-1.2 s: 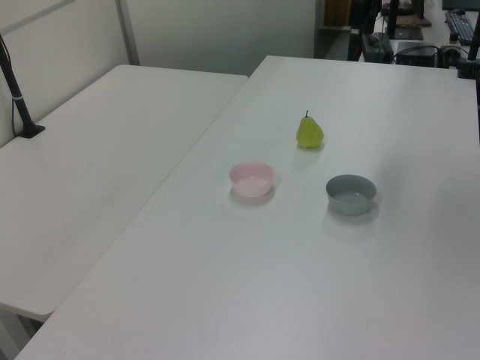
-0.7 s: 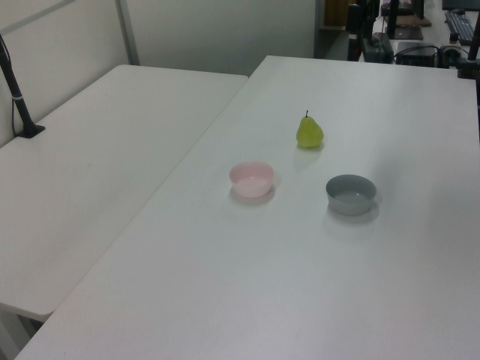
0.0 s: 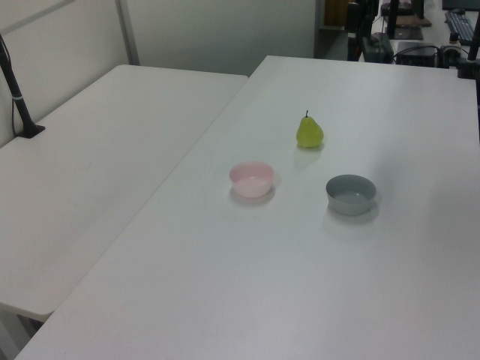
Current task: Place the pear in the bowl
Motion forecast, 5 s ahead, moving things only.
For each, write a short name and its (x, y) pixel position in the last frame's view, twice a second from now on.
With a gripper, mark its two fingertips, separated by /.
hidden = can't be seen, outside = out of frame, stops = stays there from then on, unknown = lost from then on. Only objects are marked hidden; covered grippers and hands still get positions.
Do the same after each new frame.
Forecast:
green pear: (310, 133) (310, 133) (310, 133) (310, 133) (310, 133) (310, 133) (310, 133) (309, 133) (307, 117) (324, 70) (311, 69)
gripper: (366, 37)/(353, 47) (364, 38)/(351, 48) (362, 37)/(349, 47) (350, 45)/(336, 55) (332, 74)/(322, 87) (320, 107)/(313, 123) (314, 120)/(308, 137) (312, 127)/(308, 141) (310, 116)/(306, 129) (332, 57)/(326, 68) (313, 71)/(309, 82)

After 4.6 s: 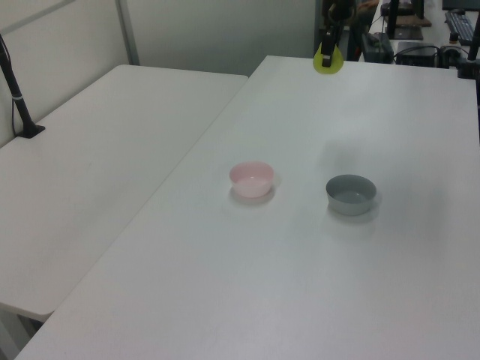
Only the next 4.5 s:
green pear: (329, 58) (305, 73) (281, 93) (263, 125) (255, 153) (252, 173) stops
gripper: (332, 55)/(326, 66) (307, 73)/(303, 83) (280, 92)/(276, 103) (266, 122)/(260, 134) (257, 160)/(252, 174) (256, 162)/(250, 178) (254, 146)/(245, 166) (276, 99)/(264, 114) (331, 54)/(317, 64) (355, 53)/(341, 63)

